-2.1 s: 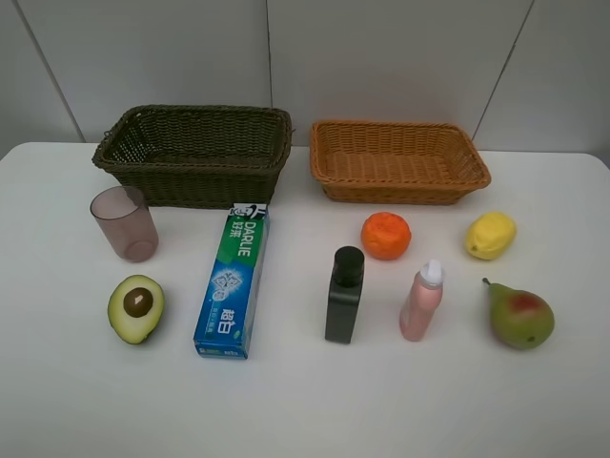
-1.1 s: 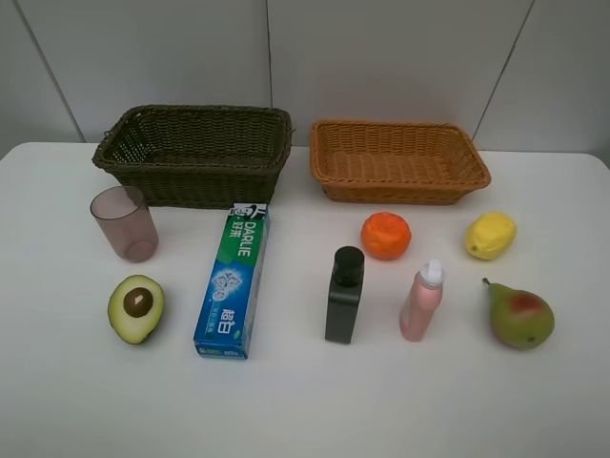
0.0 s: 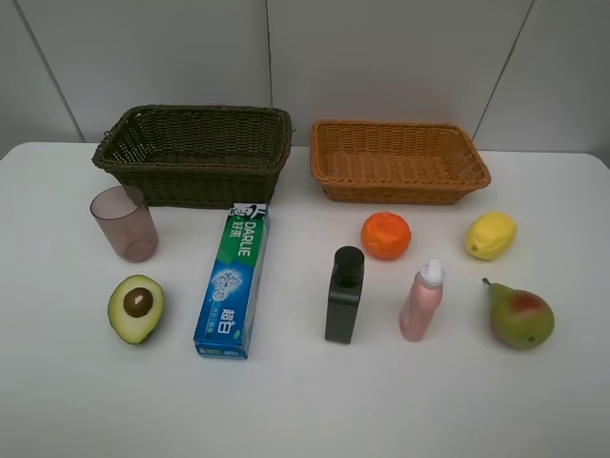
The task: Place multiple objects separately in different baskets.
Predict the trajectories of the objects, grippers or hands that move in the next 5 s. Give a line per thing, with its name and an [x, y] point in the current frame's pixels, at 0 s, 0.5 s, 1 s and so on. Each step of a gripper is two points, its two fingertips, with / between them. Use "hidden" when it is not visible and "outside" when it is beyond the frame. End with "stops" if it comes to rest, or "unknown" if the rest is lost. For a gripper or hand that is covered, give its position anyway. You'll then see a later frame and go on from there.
green and red pear: [520, 316] [520, 316] [520, 316] [520, 316] [520, 316] [520, 316] [520, 316] [521, 316] [522, 318] [528, 324] [533, 322]
black robot gripper: outside outside outside [551, 255]/[608, 255] [524, 279]/[602, 279] [503, 298]/[582, 298] [487, 318]/[563, 318] [477, 328]/[553, 330] [477, 334]/[551, 335] [488, 340]/[556, 336] [492, 339]/[561, 333]

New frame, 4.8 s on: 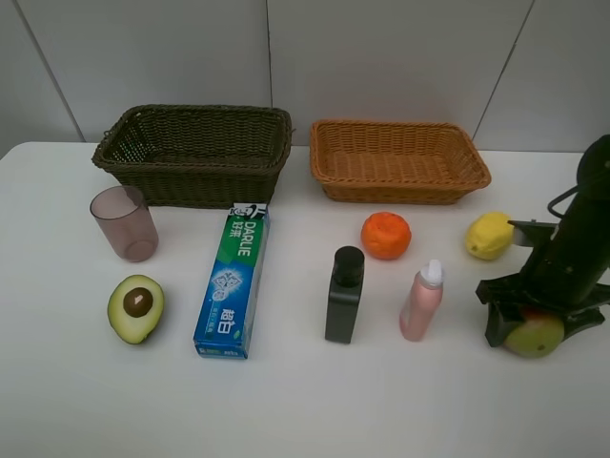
green and red pear: [532, 327] [536, 297] [540, 203] [512, 153] [482, 132] [453, 135] [436, 131] [435, 133] [421, 156] stops
black robot gripper: [492, 344]/[559, 340] [493, 314]/[564, 308] [496, 221]/[570, 211] [474, 169]/[537, 164] [450, 146]/[502, 146] [423, 150]/[469, 151] [404, 146]/[452, 147] [405, 147]/[453, 147] [401, 148]/[457, 148] [401, 144]/[455, 145] [408, 141]/[462, 140]

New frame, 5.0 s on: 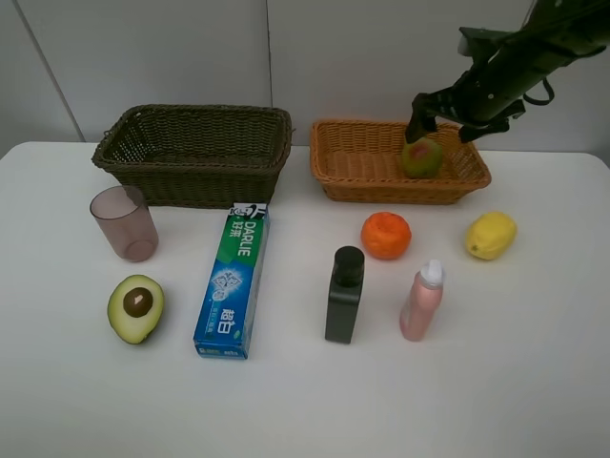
black robot gripper: [408, 141]/[462, 140] [425, 176]/[482, 176] [442, 211]/[501, 211] [461, 212]/[526, 234] [462, 221]/[525, 249] [461, 221]/[522, 250] [467, 221]/[526, 250] [466, 224]/[525, 253] [464, 233]/[524, 261] [471, 235]/[532, 256] [472, 234]/[528, 254]

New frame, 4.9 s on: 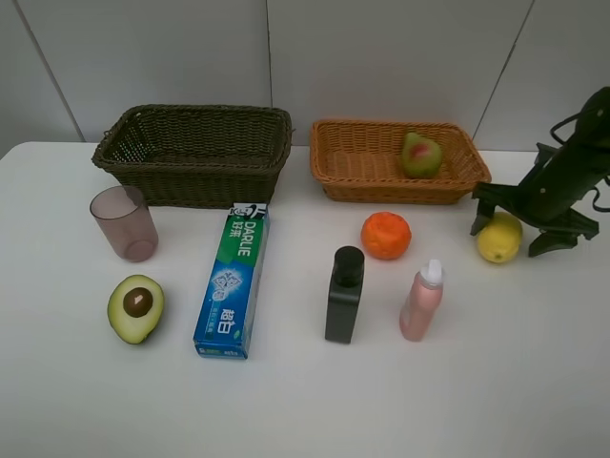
yellow lemon: [499, 238] [497, 236] [496, 231] [498, 214] [499, 198] [484, 132] [440, 104] [404, 126] [399, 132] [398, 133] [372, 154]
black robot gripper: [473, 235]/[530, 255] [471, 232]/[520, 251] [469, 226]/[513, 244] [469, 208]/[516, 229] [470, 191]/[519, 214] [455, 125]/[505, 144] [412, 96]/[460, 108] [381, 119]/[423, 126] [376, 126]/[418, 131] [376, 126]/[417, 132] [364, 124]/[414, 134]

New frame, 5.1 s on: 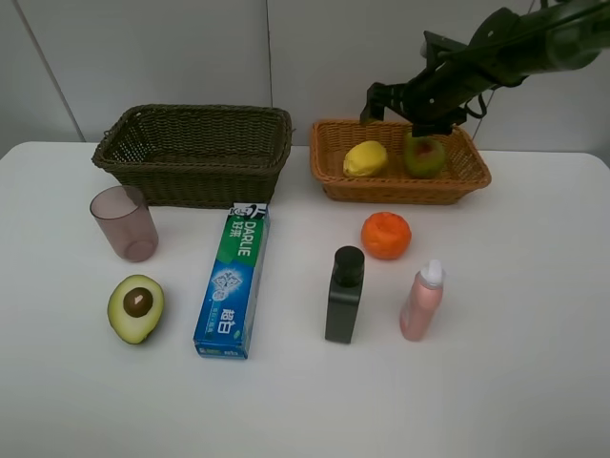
orange tangerine: [386, 236] [386, 236] [386, 236] [386, 236] [386, 236] [386, 236] [386, 236] [388, 236] [390, 236] [395, 226] [408, 177]
black robot gripper: [361, 124]/[414, 135] [362, 121]/[414, 133] [360, 116]/[414, 130] [353, 145]/[417, 151] [354, 196]/[420, 200] [352, 230]/[417, 235] [352, 242]/[415, 247] [358, 243]/[411, 248] [361, 244]/[411, 248] [365, 234]/[418, 237] [375, 185]/[435, 185]

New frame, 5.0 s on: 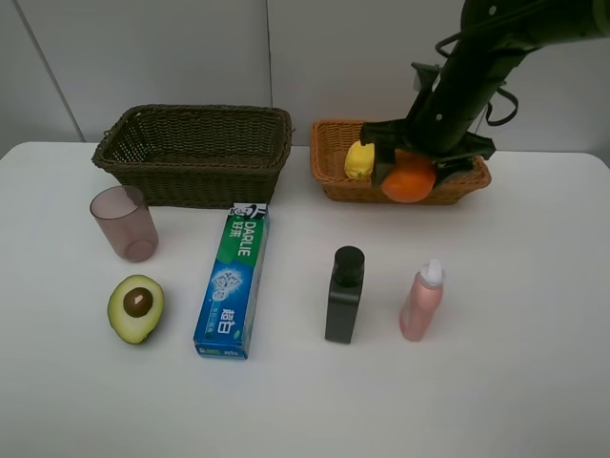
yellow lemon: [362, 160] [362, 160] [362, 160] [362, 160] [360, 160] [351, 158] [342, 155] stops
orange tangerine: [408, 177] [401, 146] [394, 116] [396, 128] [396, 139] [389, 151] [382, 162] stops
black robot gripper: [375, 185]/[435, 185] [369, 153]/[426, 154] [364, 120]/[417, 123] [368, 132]/[419, 134] [371, 140]/[420, 142] [371, 141]/[424, 143] [371, 141]/[427, 143] [373, 133]/[434, 136] [384, 143]/[453, 149] [402, 198]/[477, 209] [377, 239]/[458, 255]

